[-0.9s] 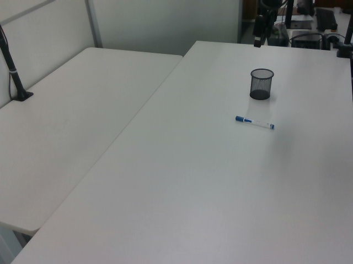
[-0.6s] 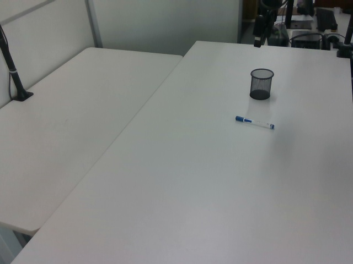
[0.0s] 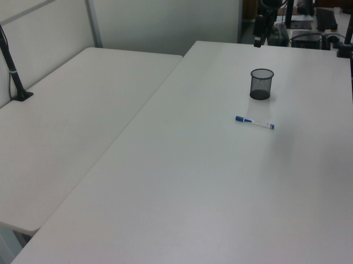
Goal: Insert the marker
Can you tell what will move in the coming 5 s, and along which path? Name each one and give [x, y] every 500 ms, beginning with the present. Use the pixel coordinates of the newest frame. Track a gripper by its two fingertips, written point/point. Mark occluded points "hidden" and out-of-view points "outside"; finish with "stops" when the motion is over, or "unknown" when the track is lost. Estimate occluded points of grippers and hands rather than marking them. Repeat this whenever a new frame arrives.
blue and white marker: [255, 123] [255, 123] [255, 123] [255, 123] [255, 123] [255, 122] [254, 97] [250, 60] [249, 49] [252, 64] [259, 71]
gripper: [266, 37]/[257, 46] [266, 41]/[265, 51] [265, 63]/[262, 75] [254, 89]/[248, 102] [247, 108]/[240, 119] [243, 117]/[240, 123] [238, 100]/[236, 103] [240, 50]/[237, 52] [240, 38]/[238, 40] [243, 55]/[241, 57] [250, 62]/[248, 64]

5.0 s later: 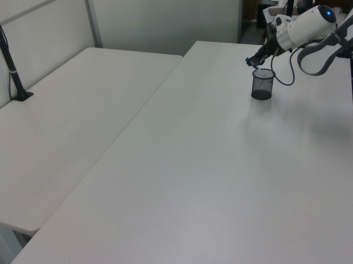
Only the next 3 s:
blue and white marker: [259, 71] [261, 78] stops
gripper: [249, 62]/[248, 64] [252, 58]/[248, 64] [256, 43]/[246, 53] [254, 36]/[240, 44] [265, 33]/[250, 42] [267, 40]/[254, 50] [265, 40]/[257, 51]

